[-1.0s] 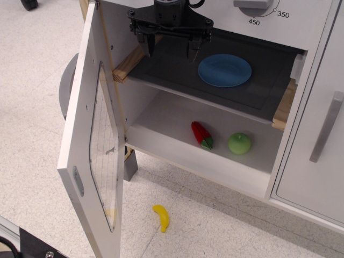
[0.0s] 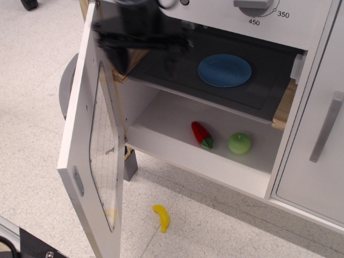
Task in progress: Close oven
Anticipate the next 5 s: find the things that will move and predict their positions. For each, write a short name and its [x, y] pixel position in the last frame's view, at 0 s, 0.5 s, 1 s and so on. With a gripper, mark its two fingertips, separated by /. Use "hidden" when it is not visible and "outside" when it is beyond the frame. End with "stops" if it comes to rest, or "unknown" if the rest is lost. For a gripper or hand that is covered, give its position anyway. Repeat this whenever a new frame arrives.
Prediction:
white oven door with window: [97, 146] [97, 146] [97, 146] [106, 145] [121, 144] [155, 130] [182, 116] [185, 113] [185, 113] [185, 112] [188, 109]
black robot gripper: [123, 74]/[171, 76] [71, 85]/[125, 87] [34, 109]/[90, 112] [66, 127]/[121, 123] [107, 130]/[160, 118] [168, 114]/[212, 98] [225, 98]/[260, 81] [218, 90]/[264, 73] [178, 114]/[234, 114] [181, 130]/[228, 140] [199, 124]/[243, 133]

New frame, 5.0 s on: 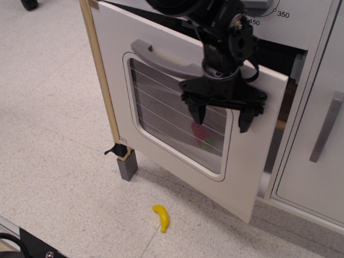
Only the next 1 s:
white oven door with window: [188, 109] [193, 102] [196, 98]
black robot gripper: [199, 124]/[243, 133] [212, 114]/[255, 121] [216, 109]/[257, 113]

